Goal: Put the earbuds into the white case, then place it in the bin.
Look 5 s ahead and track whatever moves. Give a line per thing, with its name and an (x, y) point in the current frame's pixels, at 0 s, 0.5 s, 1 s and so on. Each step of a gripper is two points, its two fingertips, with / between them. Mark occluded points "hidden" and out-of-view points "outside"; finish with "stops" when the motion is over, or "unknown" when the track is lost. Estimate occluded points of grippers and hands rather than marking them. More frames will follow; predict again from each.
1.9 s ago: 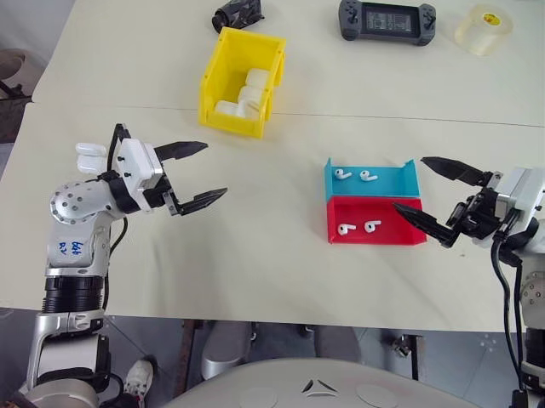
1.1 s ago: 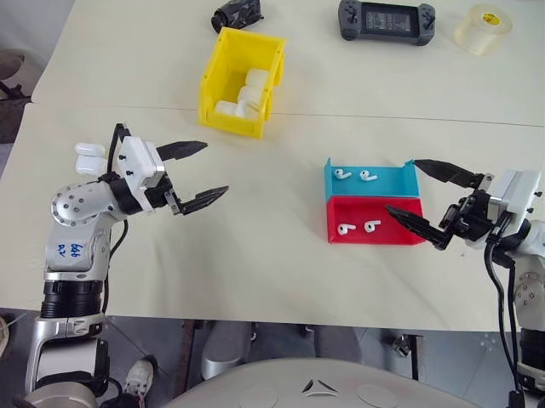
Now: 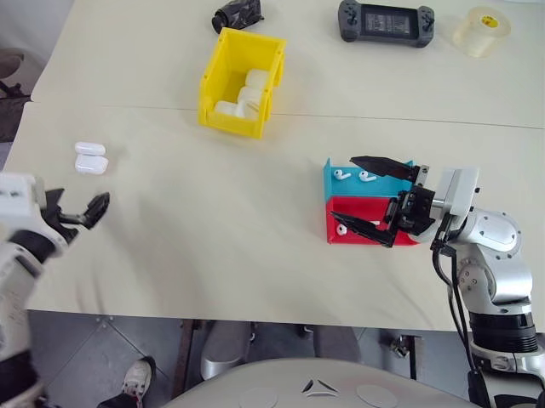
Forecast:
white earbud charging case: (91, 158) (81, 161) (85, 161) (83, 163) (101, 159) (118, 154) (143, 130) (208, 159) (273, 187) (330, 218) (328, 215)
left gripper: (64, 189)/(109, 193) (92, 169)/(107, 173) (101, 168)/(116, 170) (99, 170)/(112, 172) (111, 163)/(126, 170) (123, 157)/(140, 167) (141, 127)/(163, 148) (208, 148)/(225, 180) (275, 169)/(286, 212) (334, 195)/(338, 243) (332, 192)/(336, 241)
right gripper: (350, 159)/(330, 212) (349, 161)/(330, 213) (350, 163)/(330, 214) (351, 163)/(330, 213) (351, 164)/(330, 214) (352, 164)/(330, 214) (353, 165)/(331, 216) (401, 186)/(374, 235) (448, 208)/(417, 254) (485, 229)/(450, 271) (440, 220)/(421, 264)

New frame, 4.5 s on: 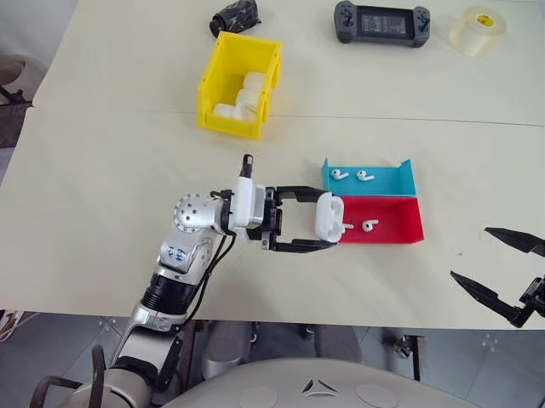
white earbud charging case: (330, 218) (328, 215) (327, 213) (328, 212) (331, 212) (332, 212) (332, 212) (326, 211) (315, 205) (315, 191) (322, 185)
white earbud: (371, 226) (371, 226) (371, 226) (371, 226) (371, 226) (371, 226) (371, 226) (367, 226) (365, 182) (346, 156) (335, 158)
left gripper: (334, 195)/(338, 243) (332, 192)/(336, 241) (331, 190)/(335, 239) (332, 188)/(336, 237) (335, 189)/(339, 238) (336, 189)/(340, 238) (336, 189)/(340, 237) (330, 188)/(334, 236) (320, 183)/(323, 230) (317, 171)/(325, 219) (321, 164)/(333, 215)
right gripper: (485, 229)/(450, 271) (440, 220)/(421, 264) (395, 212)/(392, 257) (369, 207)/(376, 249) (369, 209)/(377, 241) (366, 214)/(371, 237) (364, 218)/(367, 233) (358, 220)/(360, 232) (361, 172)/(355, 188) (346, 145)/(334, 160) (336, 147)/(324, 162)

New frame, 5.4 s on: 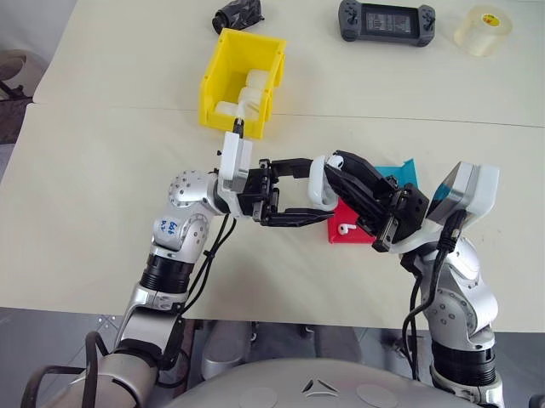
white earbud charging case: (324, 183) (322, 183) (318, 179) (300, 200) (304, 200) (309, 201) (311, 201) (309, 199) (310, 197) (310, 183) (311, 165)
white earbud: (335, 162) (331, 173) (326, 168) (307, 190) (311, 190) (314, 190) (316, 190) (315, 188) (315, 186) (315, 173) (315, 156)
white earbud: hidden hidden (368, 176) (368, 176) (368, 176) (368, 176) (368, 176) (367, 174) (367, 173) (353, 163) (336, 150)
left gripper: (323, 164)/(335, 213) (322, 164)/(334, 213) (317, 159)/(330, 210) (299, 181)/(312, 226) (303, 181)/(317, 227) (308, 182)/(321, 227) (310, 181)/(324, 227) (309, 179)/(323, 225) (309, 178)/(323, 224) (308, 166)/(324, 209) (307, 151)/(325, 192)
right gripper: (336, 151)/(324, 166) (337, 145)/(318, 178) (374, 139)/(342, 189) (458, 181)/(427, 223) (422, 172)/(402, 207) (386, 163)/(378, 191) (364, 158)/(364, 182) (360, 165)/(361, 179) (360, 167)/(361, 179) (349, 155)/(347, 168) (335, 140)/(330, 153)

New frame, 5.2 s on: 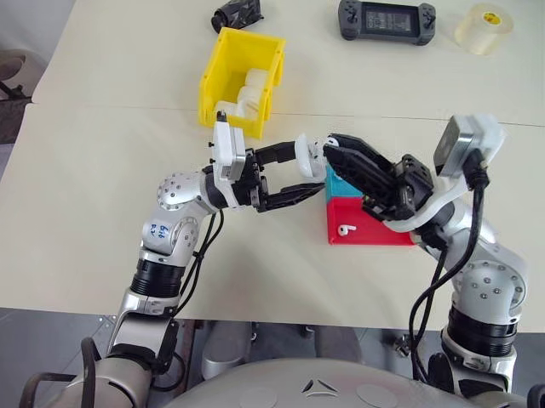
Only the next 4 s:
white earbud charging case: (311, 158) (308, 157) (303, 155) (297, 175) (301, 181) (270, 165) (212, 120) (241, 71) (250, 82)
white earbud: (315, 149) (313, 148) (308, 146) (297, 163) hidden hidden hidden hidden hidden
white earbud: (330, 145) (318, 154) (312, 161) (299, 180) hidden hidden hidden hidden hidden
left gripper: (307, 145)/(325, 184) (304, 143)/(321, 182) (300, 140)/(314, 180) (297, 158)/(303, 197) (302, 164)/(307, 203) (269, 151)/(281, 182) (204, 115)/(232, 127) (230, 67)/(258, 79) (227, 88)/(255, 119)
right gripper: (330, 134)/(323, 147) (336, 140)/(325, 158) (349, 141)/(334, 167) (328, 155)/(320, 171) (302, 182)/(301, 186) (359, 175)/(346, 189) (429, 150)/(388, 188) (431, 140)/(385, 176) (421, 145)/(376, 180)

